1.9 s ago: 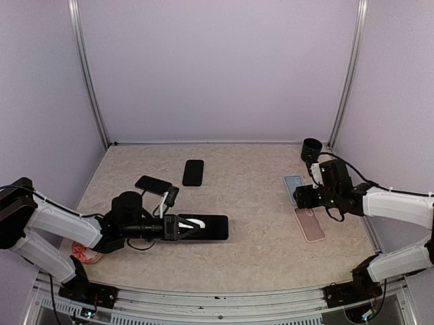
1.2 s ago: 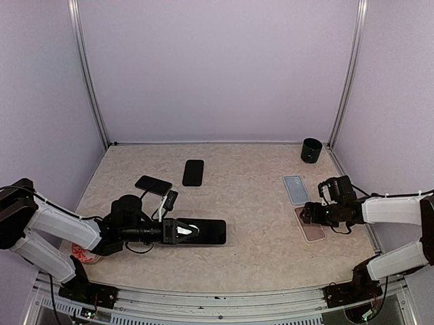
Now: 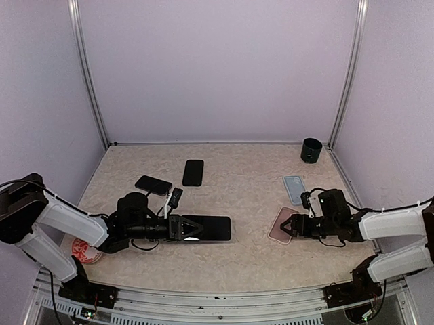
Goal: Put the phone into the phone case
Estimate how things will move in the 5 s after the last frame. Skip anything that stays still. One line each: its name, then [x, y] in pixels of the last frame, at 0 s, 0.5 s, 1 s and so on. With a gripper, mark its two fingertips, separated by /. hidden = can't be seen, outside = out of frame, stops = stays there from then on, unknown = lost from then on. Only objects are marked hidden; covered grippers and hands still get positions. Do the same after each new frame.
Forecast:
black phone: [206, 228] [206, 228] [205, 228] [205, 228] [206, 231] [203, 230] [206, 224] [213, 221] [223, 222] [229, 222] [234, 223]
pink phone case: [283, 225] [270, 221] [266, 220] [265, 220] [264, 221] [254, 223] [244, 227] stops
robot's left gripper: [201, 228]/[202, 228] [201, 228]/[202, 227] [200, 229]/[201, 228] [201, 229]/[201, 229] [201, 231]/[202, 230] [199, 231]/[200, 230] [201, 225]/[202, 224] [208, 223]/[209, 222] [221, 224]/[222, 223] [227, 223]/[228, 221] [231, 223]/[232, 222]
robot's right gripper: [281, 226]/[296, 229] [265, 228]/[281, 229] [267, 225]/[284, 222] [276, 217]/[296, 214] [269, 216]/[287, 212] [263, 223]/[278, 218] [250, 233]/[265, 227] [254, 222]/[271, 217] [255, 215]/[272, 213] [253, 215]/[270, 214] [253, 217]/[270, 217]

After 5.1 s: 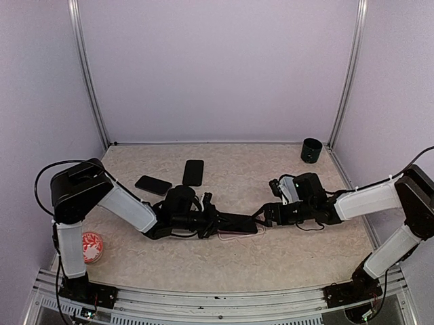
black phone: [235, 223] [236, 223] [238, 222] [240, 222] [241, 222] [239, 223] [237, 224] [239, 224] [243, 225] [247, 225] [248, 224]
robot's left gripper: [231, 224]/[232, 223] [232, 224]/[233, 222] [233, 224]/[234, 223] [236, 223]/[237, 222] [237, 223]/[238, 222] [235, 225]/[236, 223] [233, 226]/[234, 224] [235, 224]/[235, 223] [238, 225]/[239, 224] [241, 226]/[242, 225] [244, 225]/[244, 224]
robot's right gripper: [253, 218]/[269, 218] [251, 219]/[267, 219] [248, 224]/[263, 225] [246, 223]/[262, 223] [245, 222]/[261, 223] [244, 223]/[260, 223] [248, 220]/[263, 221] [253, 220]/[267, 222] [252, 222]/[261, 226] [249, 223]/[256, 227] [249, 225]/[252, 229]

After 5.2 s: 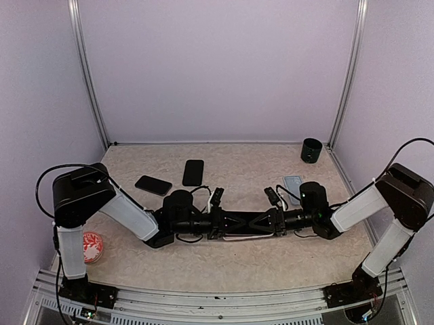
black phone: [248, 223] [248, 221] [248, 218] [248, 215] [249, 214] [251, 216] [252, 218] stops
pink phone case: [248, 227] [248, 224] [248, 220] [248, 216] [249, 215] [251, 217] [252, 219] stops
robot's left gripper: [244, 224]/[244, 223] [243, 222]/[244, 221] [241, 217]/[243, 214] [238, 210]/[242, 206] [224, 206]/[228, 202] [217, 204]/[221, 200] [221, 207]/[225, 203] [226, 210]/[229, 207] [229, 214]/[231, 212] stops
robot's right gripper: [250, 225]/[252, 228] [250, 223]/[251, 226] [250, 219]/[250, 220] [253, 214]/[252, 214] [254, 216]/[254, 216] [257, 216]/[256, 216] [258, 219]/[258, 219] [260, 220]/[259, 220] stops

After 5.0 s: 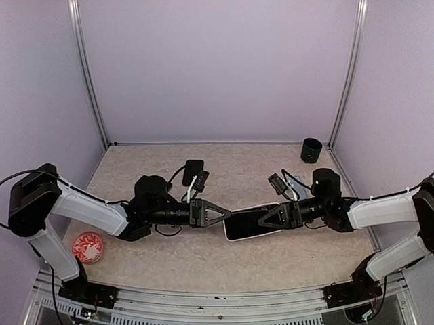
black phone: [253, 221] [253, 216] [253, 211] [254, 207] [254, 209] [254, 212] [254, 215] [254, 217] [254, 218] [250, 219] [242, 214]
pink phone case: [253, 222] [253, 217] [253, 211] [254, 208] [254, 210] [254, 212] [254, 215] [254, 217] [254, 219] [250, 219] [242, 214]
robot's left gripper: [229, 215]/[230, 214] [228, 216]/[230, 214] [233, 225]/[235, 223] [234, 225]/[235, 224] [234, 225]/[235, 225] [228, 217]/[231, 216] [229, 215]/[232, 214] [233, 218]/[234, 218] [233, 218]/[234, 217] [228, 219]/[229, 219] [221, 216]/[221, 215]
robot's right gripper: [259, 222]/[258, 222] [260, 213]/[259, 213] [260, 209]/[259, 208] [260, 209]/[259, 209] [259, 212]/[259, 211] [260, 214]/[260, 213] [259, 216]/[259, 216] stops

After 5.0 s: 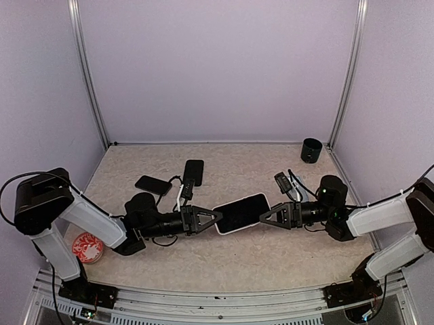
black phone: [242, 213] [240, 207] [240, 204] [238, 207] [239, 208] [241, 209] [244, 208] [244, 206] [242, 197] [233, 170] [235, 158]
pink phone case: [242, 214] [240, 207] [240, 204] [238, 207] [239, 208] [241, 209] [244, 208] [244, 206] [242, 197] [233, 170] [235, 158]
robot's left gripper: [221, 216]/[221, 215] [219, 212]/[220, 211] [220, 211]/[220, 210] [223, 217]/[223, 216] [227, 220]/[227, 219] [230, 225]/[231, 224] [230, 227]/[231, 226] [230, 225]/[230, 225] [228, 217]/[228, 217] [223, 189]/[224, 188] [232, 174]/[233, 172]
robot's right gripper: [260, 219]/[257, 218] [256, 211]/[255, 212] [256, 207]/[256, 207] [254, 208]/[253, 208] [256, 207]/[256, 207] [258, 207]/[257, 207] [261, 205]/[260, 206] [262, 205]/[262, 205] [261, 200]/[260, 202] [264, 195]/[268, 198] [278, 195]/[288, 197]

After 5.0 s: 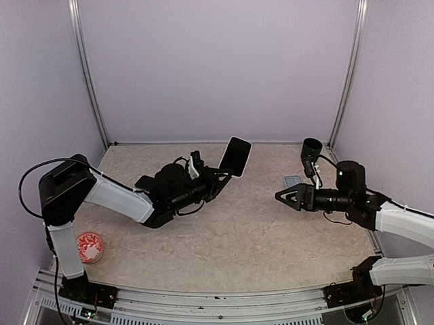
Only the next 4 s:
black phone: [235, 157] [242, 164] [246, 171] [248, 174] [249, 174] [250, 175] stops
pink phone case: [235, 157] [242, 165] [246, 172] [248, 175] [249, 175] [250, 176] stops
robot's left gripper: [231, 174]/[232, 172] [242, 176]/[242, 174] [247, 181]/[247, 179] [250, 182]/[250, 179] [251, 182]/[251, 180] [252, 186]/[253, 180] [253, 188]/[253, 182] [252, 191]/[252, 184] [252, 195]/[253, 185]
robot's right gripper: [277, 195]/[287, 197] [285, 196]/[297, 199] [287, 196]/[299, 200] [288, 200]/[300, 203] [288, 201]/[300, 204] stops

